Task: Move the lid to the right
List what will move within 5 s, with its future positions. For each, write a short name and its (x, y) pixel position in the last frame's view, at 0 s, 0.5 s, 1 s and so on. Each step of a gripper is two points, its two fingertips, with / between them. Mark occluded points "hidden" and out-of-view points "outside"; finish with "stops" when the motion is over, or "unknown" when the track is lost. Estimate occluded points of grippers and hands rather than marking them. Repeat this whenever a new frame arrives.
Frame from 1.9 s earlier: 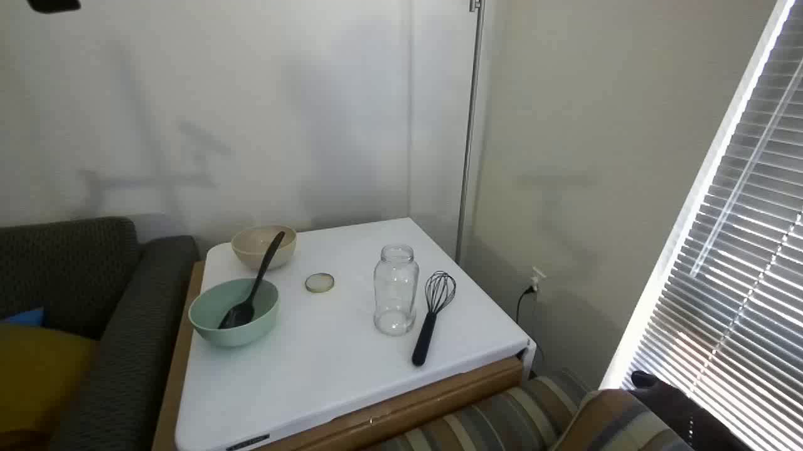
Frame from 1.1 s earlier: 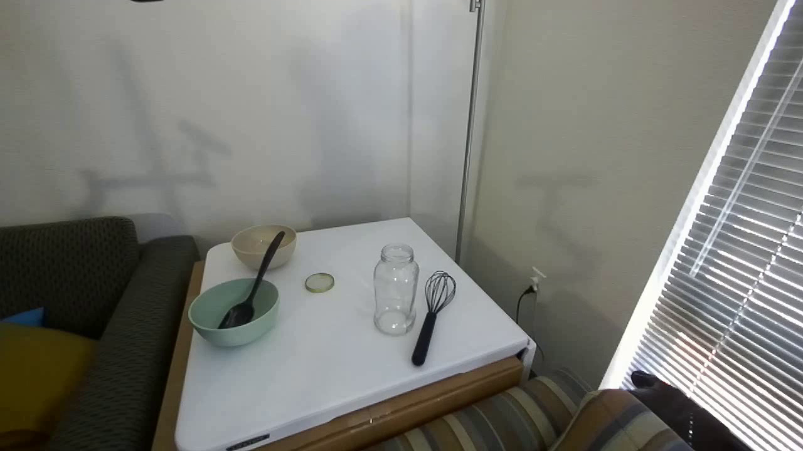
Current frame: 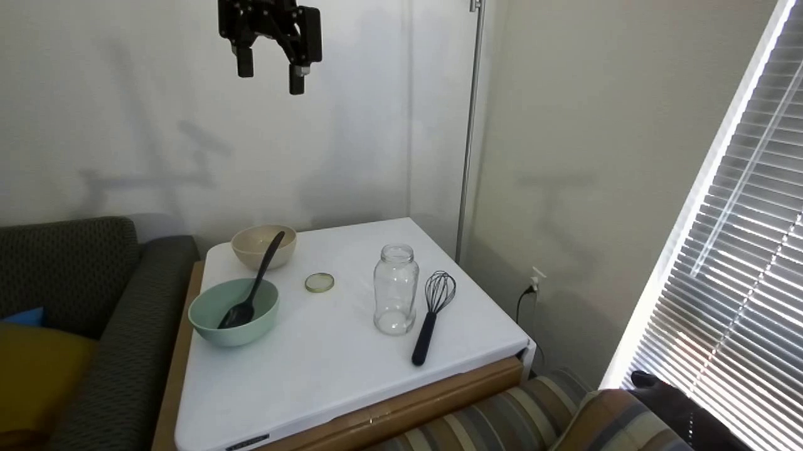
gripper: (298, 92)/(250, 77) (329, 140)/(299, 123) (331, 192)/(316, 172) (325, 218)/(313, 198) (334, 219)/(324, 198) (329, 245)/(321, 224) (329, 270)/(320, 251) (325, 277)/(318, 257) (326, 284)/(324, 262) (326, 285)/(326, 263) (330, 285)/(330, 266)

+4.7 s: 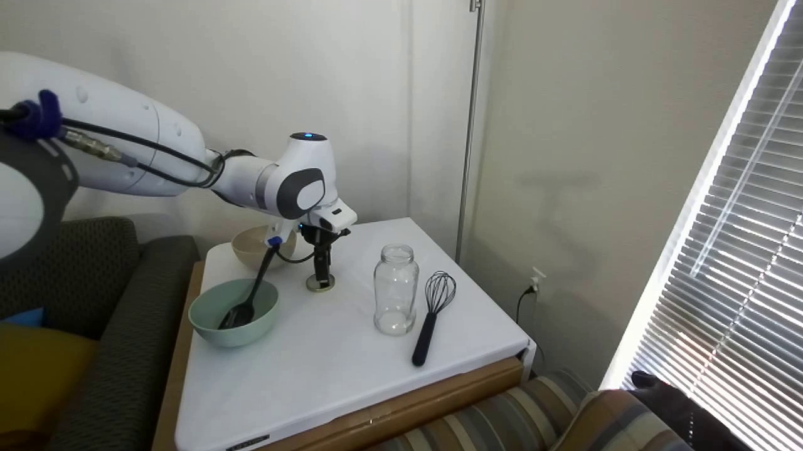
round gold jar lid: (320, 283) (328, 285) (337, 287) (336, 279) (329, 263) (322, 230) (312, 221) (299, 219) (297, 202) (307, 193) (323, 212)
gripper: (326, 285)/(326, 264) (333, 285)/(334, 268) (341, 282)/(342, 277) (341, 280)/(341, 280) (331, 257)/(331, 256) (321, 223)/(321, 222) (310, 213)/(310, 211) (292, 213)/(291, 212) (293, 192)/(293, 191) (307, 181)/(307, 180) (322, 202)/(322, 201)

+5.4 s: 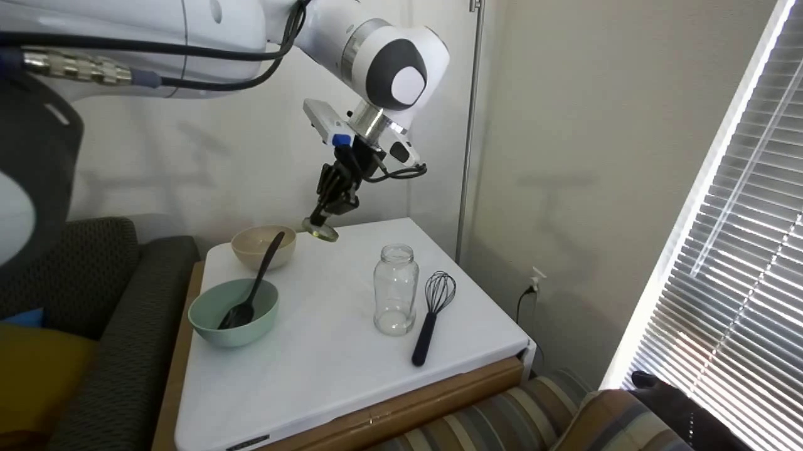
round gold jar lid: (320, 231) (342, 270) (364, 281) (386, 278) (369, 273) (358, 276) (358, 284) (356, 297) (347, 320) (353, 338) (352, 349)
clear glass jar: (395, 291) (395, 291) (406, 284) (422, 274) stops
gripper: (317, 224)/(316, 223) (335, 269)/(335, 268) (366, 299)/(366, 298) (393, 278)/(393, 277) (368, 266)/(368, 265) (352, 267)/(352, 266) (362, 279)/(362, 278) (358, 285)/(358, 284) (349, 310)/(349, 309) (355, 324)/(355, 323) (351, 341)/(351, 339)

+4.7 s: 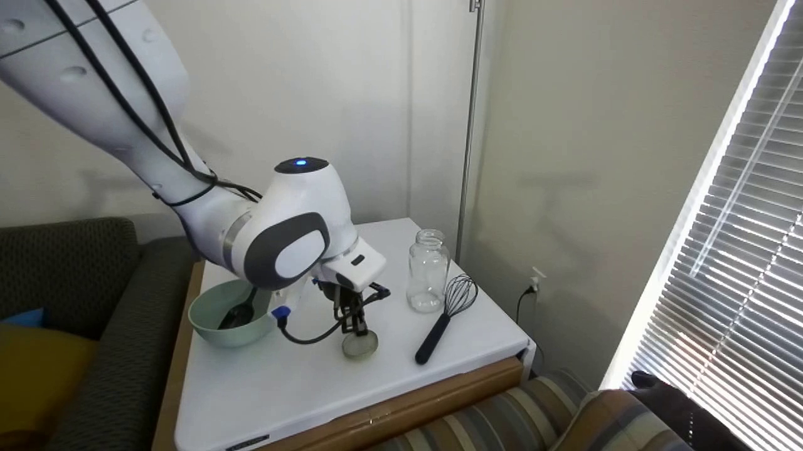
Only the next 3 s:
round gold jar lid: (360, 345) (344, 353) (328, 362) (317, 364) (318, 357) (319, 362) (320, 366)
gripper: (362, 330)/(362, 328) (330, 340)/(330, 338) (325, 334)/(326, 332) (318, 348)/(318, 346) (326, 340)/(326, 338) (323, 350)/(325, 331) (334, 320)/(341, 287)

